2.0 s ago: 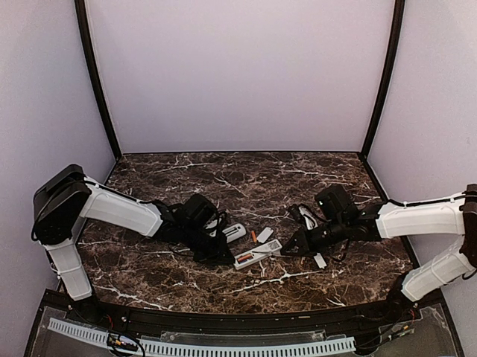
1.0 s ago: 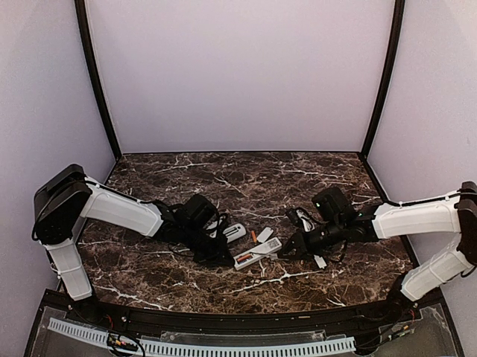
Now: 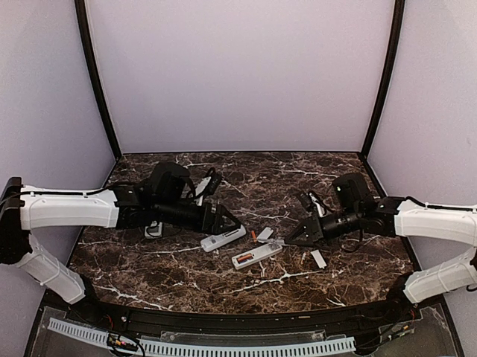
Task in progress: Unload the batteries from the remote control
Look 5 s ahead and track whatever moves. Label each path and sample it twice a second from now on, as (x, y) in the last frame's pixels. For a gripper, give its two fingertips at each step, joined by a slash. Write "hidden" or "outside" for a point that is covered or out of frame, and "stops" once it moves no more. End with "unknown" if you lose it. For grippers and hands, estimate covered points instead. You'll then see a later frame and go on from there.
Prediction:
clear-handled screwdriver: (277, 242) (277, 237) (276, 235) (276, 235) (276, 232) (277, 228) (274, 225) (278, 227) (282, 228) (278, 236) (273, 244)
robot's left gripper: (224, 224)/(240, 225) (243, 229)/(252, 231) (254, 235)/(257, 235) (256, 233)/(258, 233) (257, 233)/(257, 233) (257, 228)/(258, 227) (258, 226)/(258, 225) (258, 227)/(258, 227) (236, 238)/(247, 234) (226, 260)/(235, 257) (226, 263)/(233, 261)
robot's right gripper: (286, 242)/(287, 242) (287, 237)/(288, 237) (287, 236)/(287, 237) (286, 235)/(286, 236) (287, 233)/(286, 237) (289, 229)/(288, 233) (285, 228)/(284, 231) (283, 228)/(282, 229) (291, 230)/(292, 231) (285, 248)/(287, 248) (280, 248)/(282, 249)

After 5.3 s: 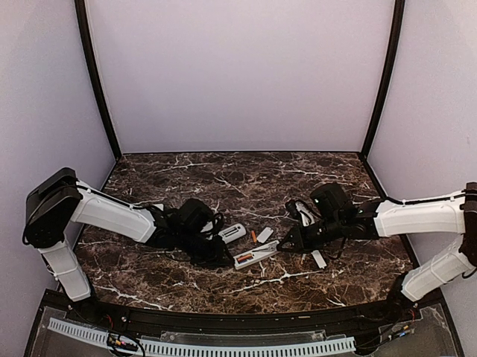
robot's right gripper: (278, 248)/(280, 249) (277, 251)/(279, 251) (276, 251)/(278, 251) (275, 254)/(277, 254) (271, 250)/(273, 251) (269, 250)/(271, 251) (264, 248)/(266, 248) (278, 249)/(280, 249) (280, 256)/(282, 256) (276, 256)/(279, 256) (271, 254)/(273, 254)

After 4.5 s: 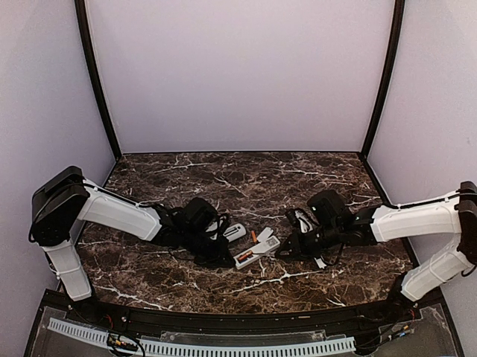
clear-handled screwdriver: (268, 254) (265, 253) (261, 246) (263, 250) (267, 252) (266, 253) (262, 254) (261, 252) (261, 249) (277, 233) (292, 234)
orange battery: (244, 256) (244, 255) (244, 255) (244, 255) (244, 255) (243, 254) (243, 254) (234, 254) hidden (214, 257) (214, 257)
robot's left gripper: (232, 263)/(234, 263) (232, 263)/(233, 262) (232, 263)/(234, 262) (232, 263)/(234, 262) (232, 262)/(234, 262) (232, 262)/(234, 262) (232, 262)/(234, 262) (232, 262)/(234, 262) (231, 262)/(234, 261) (226, 248)/(239, 246) (227, 245)/(245, 243)
robot's right gripper: (276, 256)/(279, 256) (271, 254)/(273, 254) (264, 248)/(265, 249) (268, 249)/(270, 250) (273, 253)/(275, 254) (273, 255)/(275, 256) (269, 255)/(271, 256) (267, 254)/(269, 254) (266, 251)/(268, 252) (283, 232)/(285, 233) (308, 236)/(311, 237)

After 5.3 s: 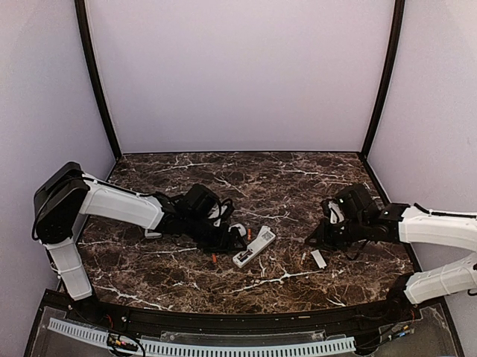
clear-handled screwdriver: (300, 240) (285, 240) (271, 241) (265, 241) (271, 226) (283, 231) (283, 248) (281, 251) (282, 252) stops
orange battery: (214, 257) (214, 257) (214, 257) hidden (242, 264) (245, 265) stops
orange battery: (249, 234) (248, 234) hidden hidden hidden (236, 233) (236, 233) (236, 233) hidden hidden hidden
dark blue battery: (246, 256) (246, 257) (247, 257) hidden (262, 257) stops
robot's left gripper: (228, 250)/(246, 249) (231, 257)/(246, 255) (246, 263)/(260, 262) (253, 267)/(267, 265) (238, 243)/(256, 242) (227, 214)/(245, 216) (229, 226)/(243, 230) (229, 230)/(241, 234) (231, 234)/(242, 237) (232, 236)/(243, 240) (234, 238)/(244, 241)
robot's right gripper: (307, 241)/(309, 242) (292, 243)/(294, 244) (274, 242)/(276, 243) (268, 246)/(271, 246) (278, 223)/(281, 223) (293, 234)/(295, 233) (291, 251)/(293, 250) (289, 253)/(291, 252) stops

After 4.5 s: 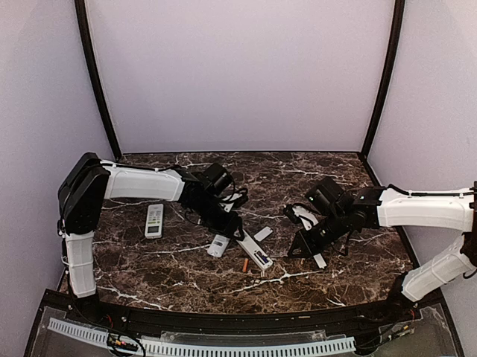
robot's left gripper: (232, 236)/(243, 239) (234, 238)/(244, 241) (236, 242)/(246, 244) (242, 244)/(249, 245) (241, 246)/(249, 248) (245, 239)/(257, 238) (246, 244)/(259, 241) (251, 245)/(258, 242) stops
robot's right gripper: (290, 255)/(292, 254) (290, 255)/(292, 254) (285, 257)/(288, 256) (279, 259)/(282, 259) (283, 258)/(285, 259) (284, 258)/(286, 258) (282, 257)/(285, 257) (282, 256)/(284, 256) (281, 255)/(283, 256) (285, 251)/(287, 251) (282, 249)/(284, 250)

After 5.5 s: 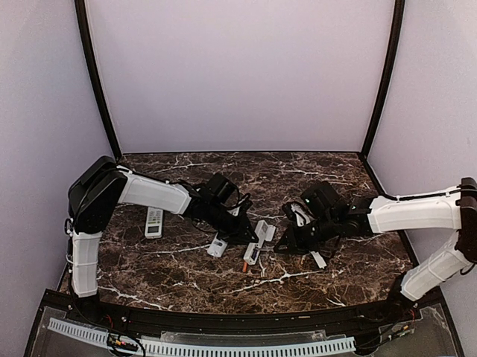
clear-handled screwdriver: (269, 249) (268, 248) (267, 248) (277, 252) (282, 249) (290, 235) (295, 225) (294, 231) (289, 241) stops
dark blue battery: (255, 253) (254, 253) (253, 252) (263, 257) (267, 258) stops
robot's left gripper: (252, 243)/(257, 242) (252, 243)/(256, 241) (250, 241)/(255, 240) (250, 241)/(254, 240) (250, 241)/(254, 240) (240, 239)/(254, 237) (229, 217)/(246, 217) (179, 206)/(198, 204) (145, 205)/(164, 200) (136, 211)/(158, 206) (141, 226)/(164, 221)
robot's right gripper: (275, 250)/(277, 251) (274, 249)/(276, 250) (274, 250)/(277, 250) (284, 256)/(287, 256) (288, 249)/(291, 249) (297, 235)/(300, 236) (303, 227)/(306, 227) (303, 233)/(305, 234) (296, 240)/(310, 244) (295, 232)/(316, 238) (294, 225)/(317, 230)

